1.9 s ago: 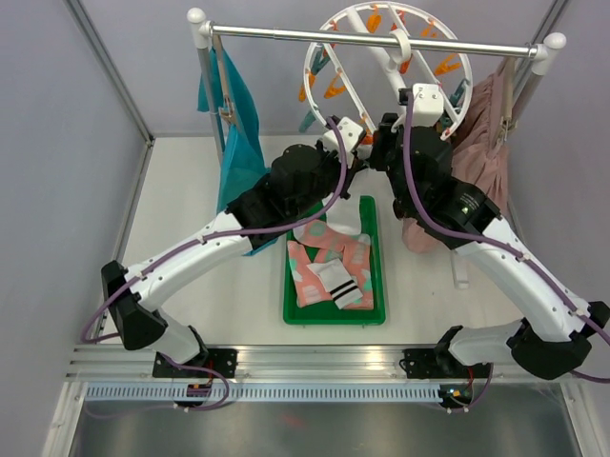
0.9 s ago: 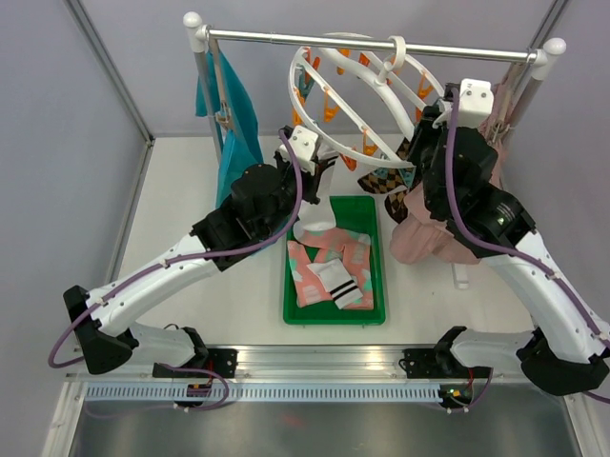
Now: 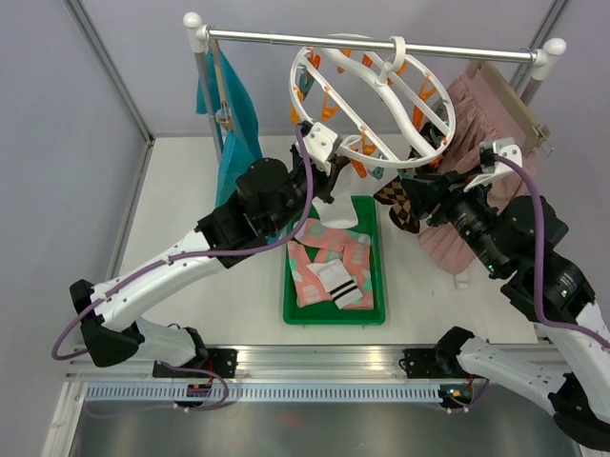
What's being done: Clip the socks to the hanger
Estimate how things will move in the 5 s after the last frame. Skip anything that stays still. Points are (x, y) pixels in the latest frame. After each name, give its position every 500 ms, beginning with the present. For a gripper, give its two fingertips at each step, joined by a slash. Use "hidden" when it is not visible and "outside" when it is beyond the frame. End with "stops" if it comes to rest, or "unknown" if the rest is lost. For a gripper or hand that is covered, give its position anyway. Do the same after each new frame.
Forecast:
white sock with black stripes: (339, 189) (343, 188) (350, 191) (351, 191) (351, 191) (351, 191) (351, 191) (351, 191) (350, 191) (340, 219) (353, 221)
brown argyle socks: (407, 186) (413, 164) (411, 169) (412, 166) (411, 166) (411, 165) (411, 165) (411, 162) (413, 160) stops
pink garment on wooden hanger: (479, 168) (481, 166) (472, 167) (464, 166) stops
robot's left gripper: (347, 156)/(347, 156) (354, 156)/(354, 156) (359, 158)/(359, 158) (360, 158)/(360, 158) (361, 158)/(361, 158) (361, 158)/(361, 158) (361, 158)/(361, 158) (361, 158)/(361, 158) (361, 158)/(361, 158) (355, 190)/(355, 190) (368, 195)/(368, 195)
robot's right gripper: (404, 178)/(421, 174) (416, 175)/(439, 173) (417, 174)/(441, 173) (408, 175)/(433, 172) (407, 169)/(432, 168) (414, 167)/(429, 167) (410, 167)/(433, 167) (408, 164)/(431, 164) (417, 163)/(429, 163) (415, 164)/(425, 165) (401, 167)/(411, 167)

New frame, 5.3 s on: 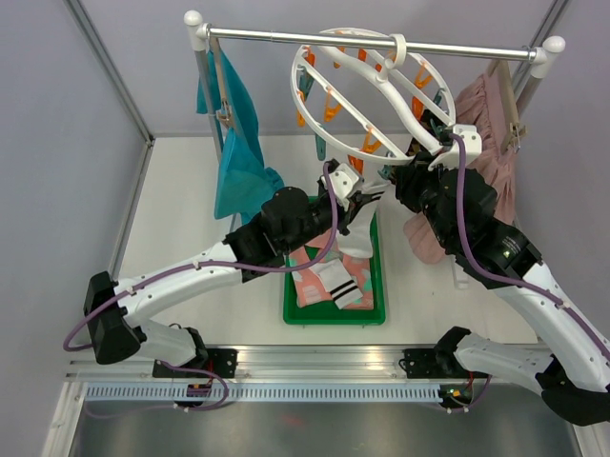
white sock with black stripes: (360, 220) (364, 222) (366, 218) (367, 217) (367, 215) (368, 213) (368, 214) (370, 214) (375, 215) stops
robot's left gripper: (371, 195)/(371, 195) (376, 198)/(376, 198) (379, 194)/(379, 194) (380, 191)/(380, 191) (380, 189)/(380, 189) (380, 189)/(380, 189) (379, 190)/(379, 190) (381, 191)/(381, 191) (382, 191)/(382, 191) (383, 195)/(383, 195) (386, 187)/(386, 187)

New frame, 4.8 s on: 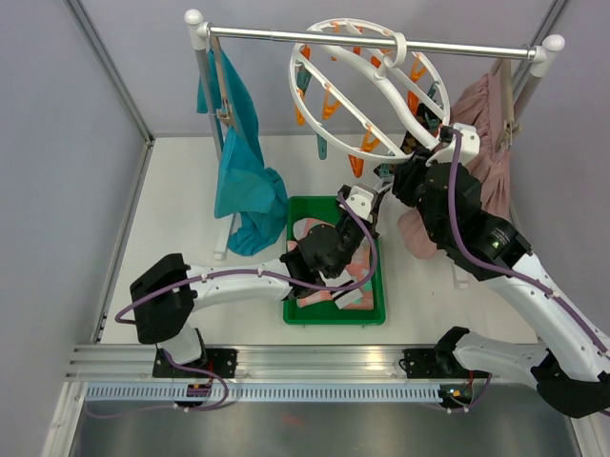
white sock with black stripes: (376, 213) (379, 214) (381, 215) (383, 215) (383, 215) (383, 214) (383, 214) (388, 215) (390, 214) stops
robot's left gripper: (384, 191)/(384, 191) (387, 187)/(387, 187) (392, 192)/(392, 192) (395, 193)/(395, 193) (395, 191)/(395, 191) (394, 189)/(394, 189) (394, 190)/(394, 190) (400, 195)/(400, 195) (404, 194)/(404, 194) stops

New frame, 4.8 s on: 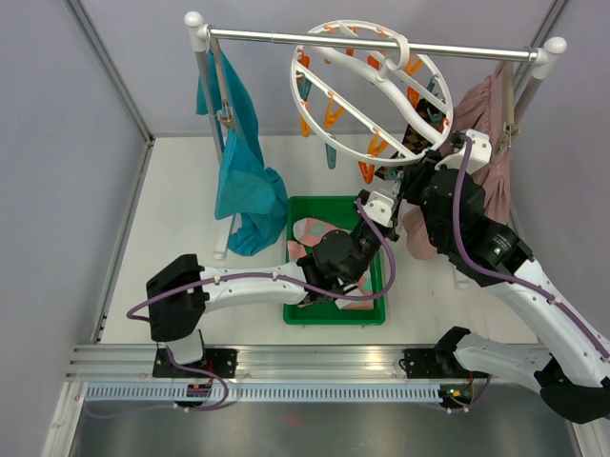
brown argyle socks: (415, 149) (415, 149) (414, 149) (415, 151) (416, 152) (415, 159) stops
robot's left gripper: (404, 189)/(404, 189) (402, 194)/(402, 194) (404, 191)/(404, 191) (405, 188)/(405, 188) (407, 190)/(407, 190) (393, 198)/(410, 208) (329, 213)/(346, 220) (296, 242)/(313, 247) (293, 242)/(310, 247) (293, 245)/(311, 250) (295, 252)/(314, 258)
robot's right gripper: (410, 166)/(419, 168) (409, 166)/(418, 168) (408, 166)/(418, 168) (411, 166)/(420, 168) (410, 166)/(421, 169) (413, 170)/(449, 179) (376, 219)/(400, 209) (352, 277)/(369, 268) (350, 292)/(365, 286) (354, 292)/(358, 291) (350, 275)/(350, 275)

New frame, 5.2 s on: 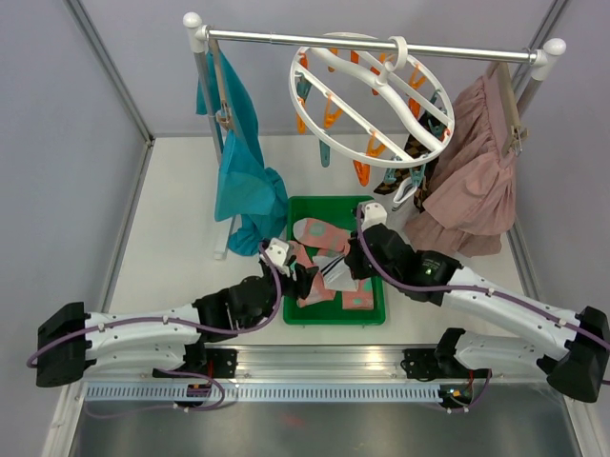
white sock with black stripes: (398, 208) (399, 208) (399, 208) (399, 208) (402, 206) (408, 205) (413, 204) hidden hidden hidden (398, 207)
white sock with black stripes: (336, 270) (336, 265) (336, 263) (335, 262) (337, 261) (337, 260) (337, 258) (333, 253) (330, 248) (326, 241) (326, 245)
brown argyle socks: (413, 163) (413, 163) (414, 163) (414, 163) (417, 162) (422, 160) (425, 159) (422, 160) (419, 161) stops
robot's left gripper: (297, 256)/(317, 265) (292, 255)/(312, 268) (309, 245)/(329, 261) (320, 246)/(335, 260) (317, 244)/(333, 259) (319, 245)/(328, 252) (323, 245)/(323, 245) (318, 228)/(318, 228) stops
robot's right gripper: (347, 260)/(347, 260) (343, 244)/(343, 244) (341, 241)/(341, 241) (340, 241)/(340, 241) (339, 236)/(339, 236) (338, 236)/(338, 236) (339, 239)/(348, 237) (354, 240)/(368, 234) (371, 199)/(381, 195) (355, 183)/(365, 178) (313, 91)/(328, 84)

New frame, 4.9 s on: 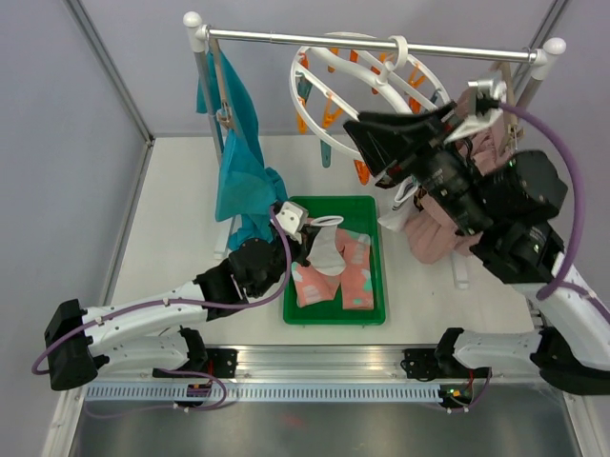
brown argyle socks: (413, 164) (420, 155) (426, 149) (429, 147) (424, 156) (417, 164) stops
robot's right gripper: (344, 120)/(357, 113) (265, 121)/(281, 113) (287, 119)/(303, 112) (328, 130)/(343, 125) (364, 149)/(376, 146) (368, 191)/(377, 187) (388, 198)/(401, 194) (392, 201)/(404, 197) (383, 194)/(393, 190) (379, 189)/(387, 185) (372, 190)/(381, 186)

